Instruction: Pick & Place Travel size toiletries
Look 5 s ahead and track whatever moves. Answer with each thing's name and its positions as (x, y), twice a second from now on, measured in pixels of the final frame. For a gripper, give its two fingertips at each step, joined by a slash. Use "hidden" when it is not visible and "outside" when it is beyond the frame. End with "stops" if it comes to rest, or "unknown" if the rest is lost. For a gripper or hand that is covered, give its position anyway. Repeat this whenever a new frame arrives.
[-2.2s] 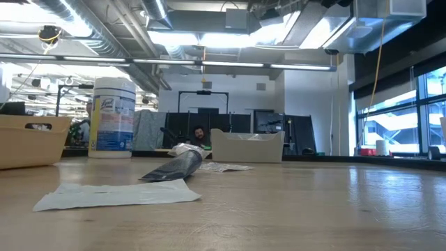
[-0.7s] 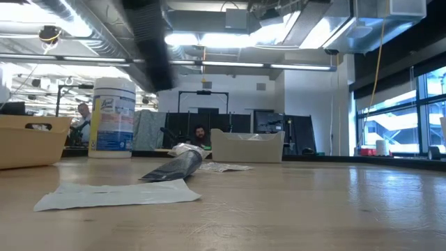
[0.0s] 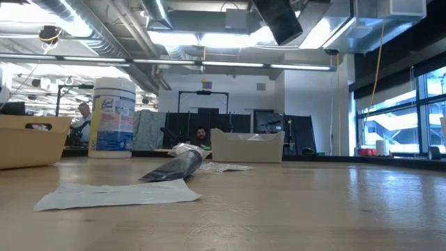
black toiletry tube: (274, 8) (294, 1) (289, 3) (287, 3) (287, 3) (287, 3) hidden hidden hidden (436, 23) (434, 50)
robot's right gripper: outside outside outside outside outside outside outside outside outside outside (434, 31)/(434, 31)

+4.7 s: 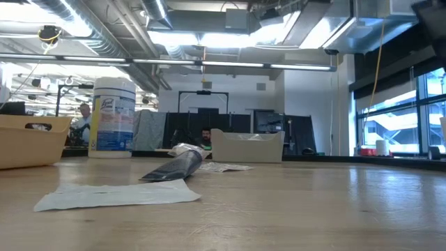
black toiletry tube: (436, 29) (433, 63) (429, 61) (435, 62) hidden hidden hidden hidden hidden hidden hidden
robot's right gripper: (443, 1)/(443, 1) (424, 46)/(424, 46) (418, 31)/(418, 31) (424, 42)/(424, 42) outside outside outside outside outside outside outside

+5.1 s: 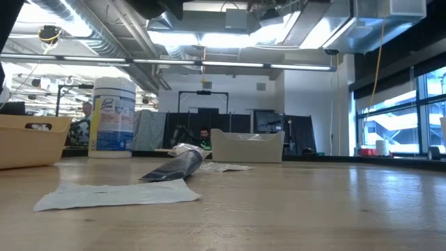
robot's left gripper: outside outside outside outside (336, 52)/(341, 38) (322, 13)/outside (313, 28)/(317, 13) (321, 14)/outside (320, 16)/(325, 2) (318, 20)/(323, 6) (318, 23)/(323, 7)

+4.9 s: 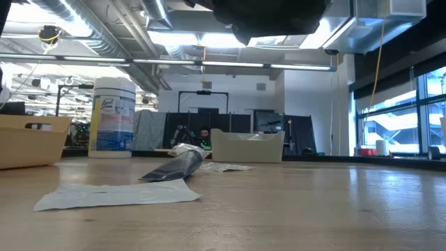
black toiletry tube: hidden hidden hidden hidden hidden (433, 29) (394, 38) (387, 46) (427, 60) hidden hidden
robot's left gripper: (317, 25)/(321, 12) (306, 19)/outside (300, 10)/outside (303, 4)/outside outside outside outside (303, 5)/outside (300, 9)/outside (300, 9)/outside (301, 7)/outside
robot's right gripper: outside outside outside outside outside outside (395, 11)/(395, 11) (386, 20)/(386, 20) (444, 37)/(444, 37) outside outside

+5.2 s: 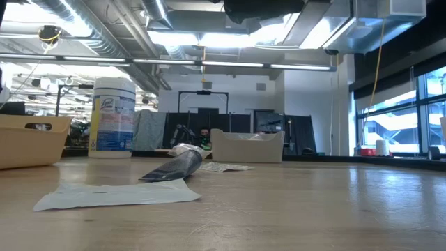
robot's left gripper: (301, 7)/outside (301, 5)/outside (301, 5)/outside (301, 5)/outside (301, 5)/outside (300, 6)/outside (299, 10)/outside (299, 9)/outside (299, 8)/outside (295, 16)/outside (252, 73)/(248, 66)
robot's right gripper: outside outside outside outside outside outside outside outside outside outside (435, 52)/(434, 56)

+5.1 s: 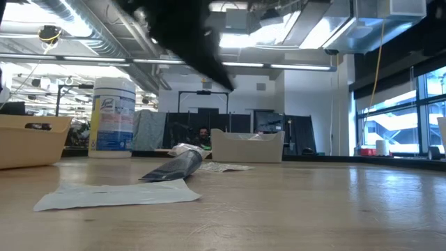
flat white packet: (118, 195) (118, 195) (118, 195) (118, 195) (118, 195) (118, 195) (118, 195) (118, 195) (120, 192) (124, 189) (127, 185)
robot's left gripper: (232, 91)/(225, 85) (169, 103)/(147, 94) (177, 93)/(155, 86) (187, 105)/(166, 93) (182, 104)/(154, 91) (184, 126)/(155, 119) (204, 154)/(180, 149) (187, 192)/(160, 193) (170, 198)/(140, 204) (169, 199)/(149, 204) (165, 200)/(154, 203)
robot's right gripper: (425, 51)/(424, 56) (368, 31)/(366, 39) (348, 28)/(347, 37) stops

